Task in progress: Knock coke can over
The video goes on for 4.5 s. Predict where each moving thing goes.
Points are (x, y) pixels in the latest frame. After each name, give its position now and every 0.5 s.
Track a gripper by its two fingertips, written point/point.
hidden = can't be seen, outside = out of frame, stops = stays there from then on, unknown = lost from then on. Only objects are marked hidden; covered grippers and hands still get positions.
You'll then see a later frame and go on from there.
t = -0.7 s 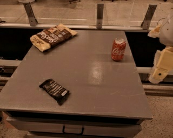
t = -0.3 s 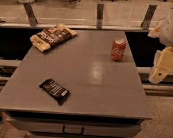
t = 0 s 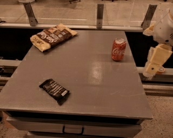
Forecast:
red coke can: (118, 50) (118, 50) (118, 50) (118, 50) (113, 51) (107, 57) (107, 70) (110, 73) (107, 69) (106, 68)
robot gripper: (147, 75)/(144, 33) (136, 67)/(136, 33) (128, 63)/(131, 35) (122, 64)/(126, 40) (112, 65)/(115, 42) (101, 64)/(102, 41) (92, 61)/(89, 36) (93, 60)/(92, 33) (105, 52)/(107, 24) (115, 45)/(119, 16)

